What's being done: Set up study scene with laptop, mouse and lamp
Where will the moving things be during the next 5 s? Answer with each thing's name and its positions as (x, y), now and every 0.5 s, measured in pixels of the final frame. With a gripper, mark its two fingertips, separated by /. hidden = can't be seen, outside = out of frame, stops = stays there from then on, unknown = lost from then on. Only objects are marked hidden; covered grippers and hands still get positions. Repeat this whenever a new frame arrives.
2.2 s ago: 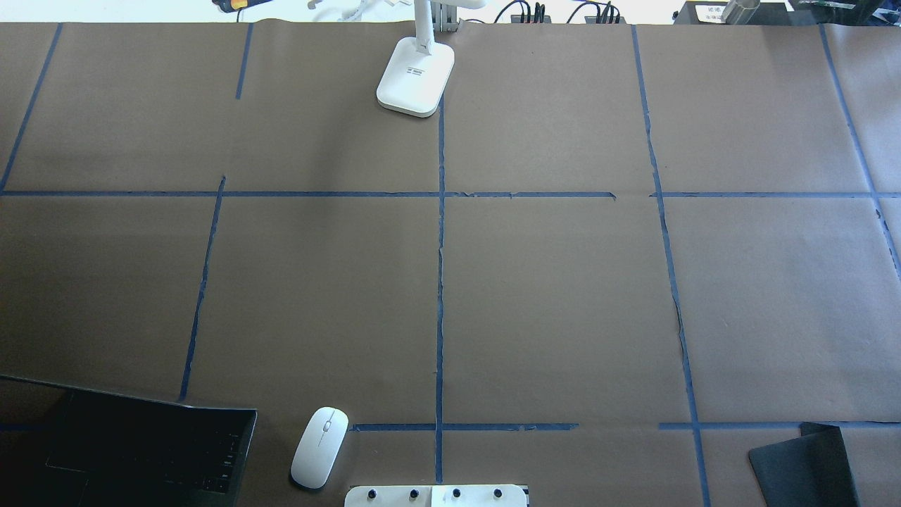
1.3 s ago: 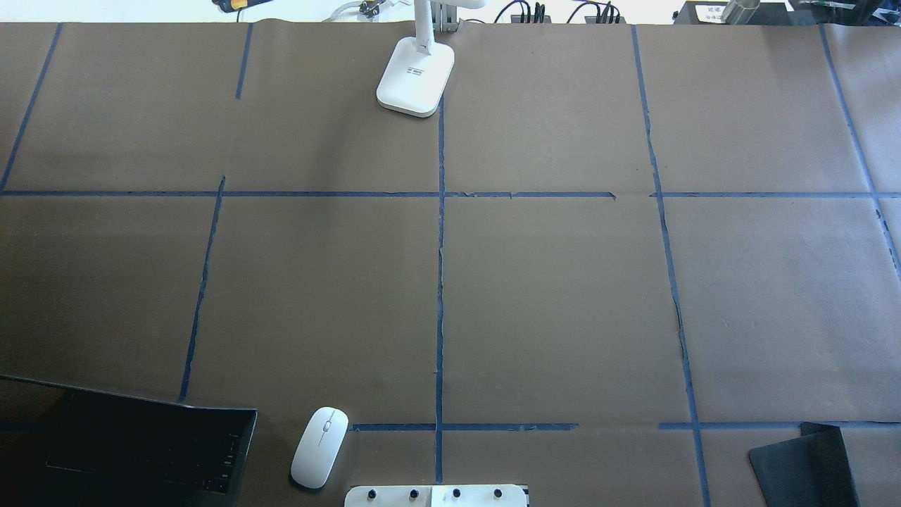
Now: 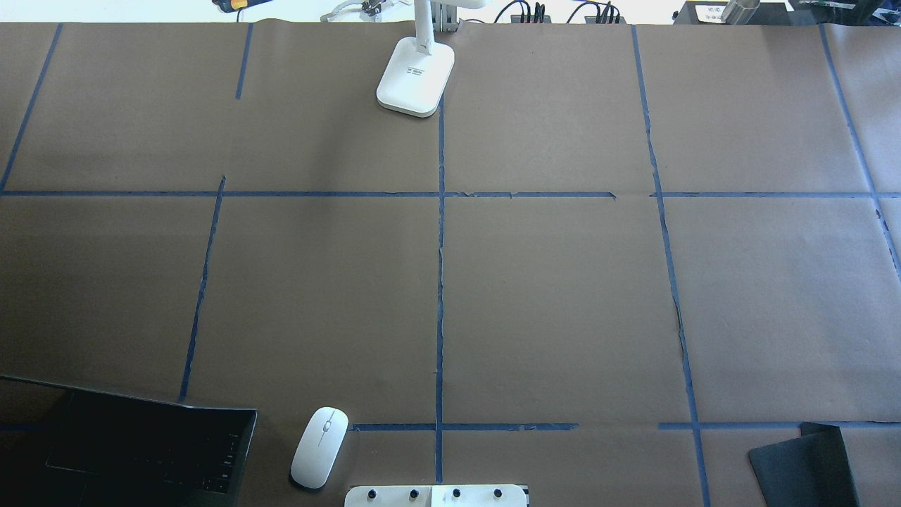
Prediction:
grey open laptop: (124, 456) (124, 456) (124, 456) (124, 456) (124, 456) (124, 456) (124, 456) (124, 456) (126, 452) (134, 436) (193, 344)
robot's left gripper: outside outside outside outside outside/(41, 324) outside/(60, 349) (20, 431)/(78, 365) (47, 418)/(93, 356) (86, 390)/(96, 376) (91, 355)/(94, 351) (159, 253)/(161, 249)

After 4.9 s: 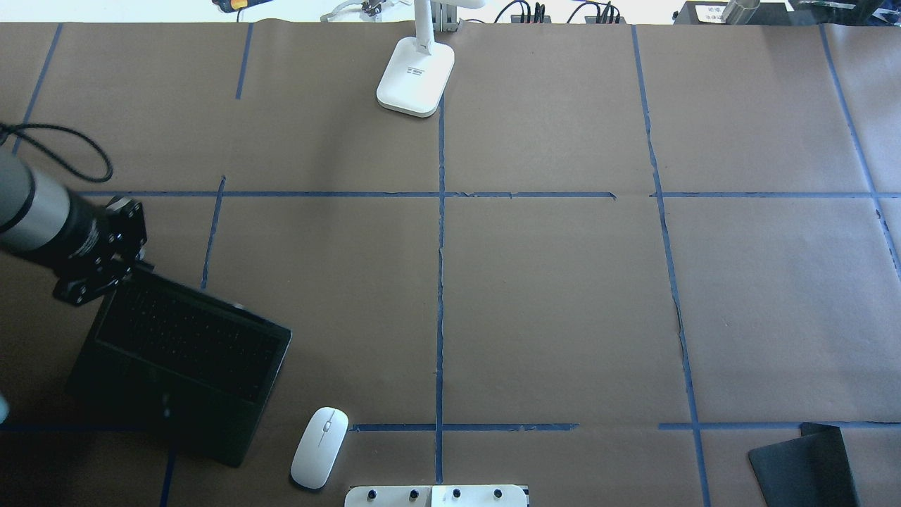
grey open laptop: (183, 366) (223, 307) (292, 272) (377, 240) (438, 213) (437, 205) stops
robot's left gripper: (143, 274)/(145, 271) (231, 194)/(233, 190) (348, 155)/(349, 152) (430, 146)/(431, 143) (438, 136)/(439, 133) (438, 132)/(438, 129) (437, 131)/(438, 103) (432, 138)/(441, 82) (381, 179)/(406, 121) (320, 247)/(365, 197) (308, 279)/(360, 239)
robot's right gripper: outside outside outside outside outside outside outside outside outside (858, 334)/outside (819, 376)/(869, 375)

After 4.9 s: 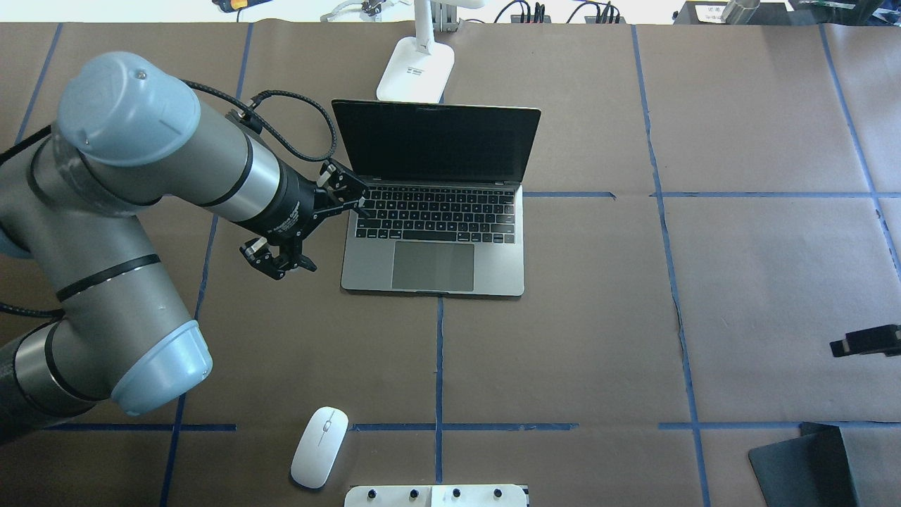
black mouse pad: (807, 476) (807, 476) (807, 476) (807, 476) (807, 476) (775, 468) (730, 437) (661, 354) (611, 292) (576, 249) (561, 229)
robot's left gripper: (312, 272)/(361, 228) (275, 320)/(333, 299) (271, 337)/(331, 321) (273, 339)/(333, 323) (274, 338)/(334, 322) (269, 342)/(330, 326) (276, 357)/(337, 347) (282, 362)/(344, 356) (279, 371)/(341, 366) (272, 385)/(334, 382) (269, 410)/(330, 413)
robot's right gripper: (825, 363)/(874, 363) (819, 419)/(869, 415) (814, 446)/(864, 448) (813, 449)/(862, 452) (819, 451)/(851, 453) (806, 439)/(807, 439) (741, 376)/(742, 376) (676, 296)/(677, 296) (621, 226)/(621, 226) (591, 195)/(592, 196) (579, 186)/(593, 192)

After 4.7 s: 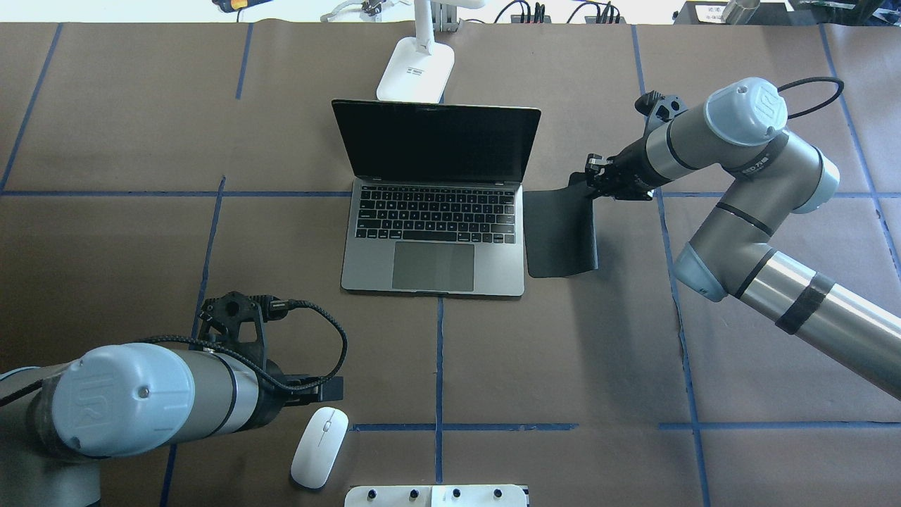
white computer mouse: (320, 446) (320, 446) (320, 446) (320, 446) (320, 446) (320, 446) (320, 446) (337, 429) (363, 403) (425, 349) (521, 282)
robot's left gripper: (269, 397)/(331, 396) (269, 414)/(328, 422) (277, 410)/(330, 433) (298, 410)/(349, 435) (300, 419)/(351, 444) (298, 426)/(348, 451) (303, 430)/(343, 451) (310, 429)/(342, 445) (355, 384)/(388, 399) (424, 321)/(459, 333) (506, 271)/(541, 279)
robot's right gripper: (588, 193)/(590, 194) (577, 176)/(600, 187) (581, 156)/(623, 178) (584, 154)/(626, 177) (587, 154)/(628, 177) (591, 152)/(633, 176) (633, 131)/(674, 159) (656, 118)/(697, 149) (678, 121)/(718, 153) (708, 128)/(748, 159) (725, 132)/(765, 163)

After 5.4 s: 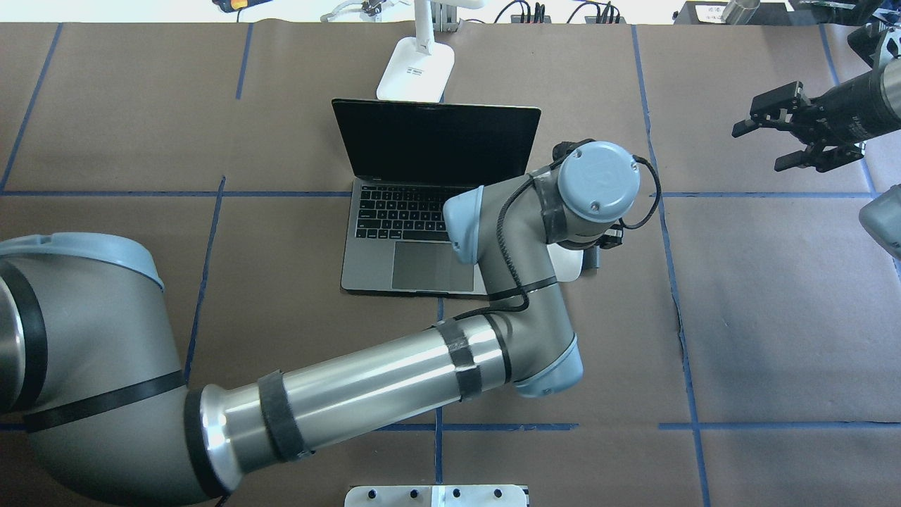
white computer mouse: (566, 249) (569, 240) (572, 233) (571, 221) stops
robot's left gripper: (545, 242)/(579, 247) (551, 231)/(584, 235) (556, 224)/(589, 224) (555, 214)/(588, 214) (545, 210)/(595, 209) (563, 197)/(616, 193) (566, 190)/(624, 185) (527, 195)/(588, 192) (430, 193)/(489, 197) (278, 169)/(331, 183) (95, 128)/(145, 153)
robot's right gripper: (734, 133)/(774, 164) (733, 135)/(773, 165) (731, 135)/(771, 165) (731, 136)/(771, 166) (730, 136)/(771, 166) (736, 132)/(777, 163) (767, 151)/(808, 178) (836, 181)/(882, 194) outside outside outside

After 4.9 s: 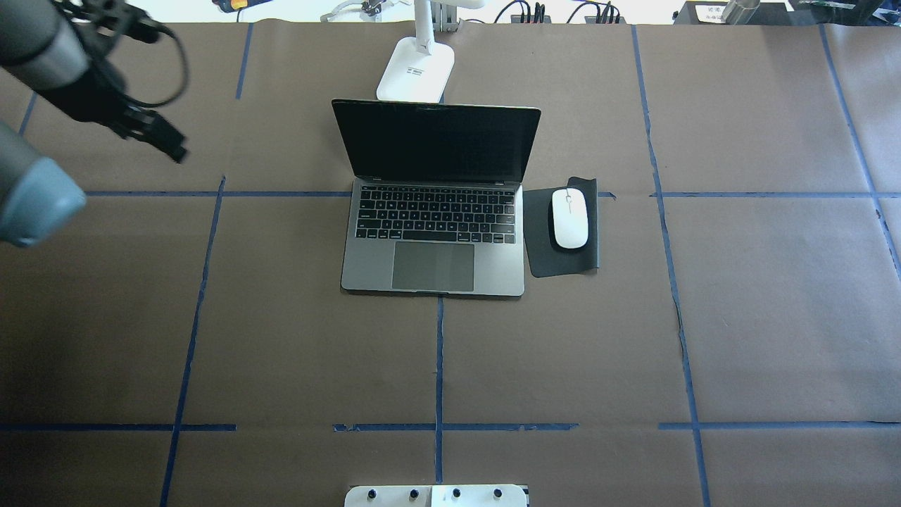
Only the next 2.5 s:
robot's left gripper: (140, 139)/(190, 160) outside outside outside outside outside

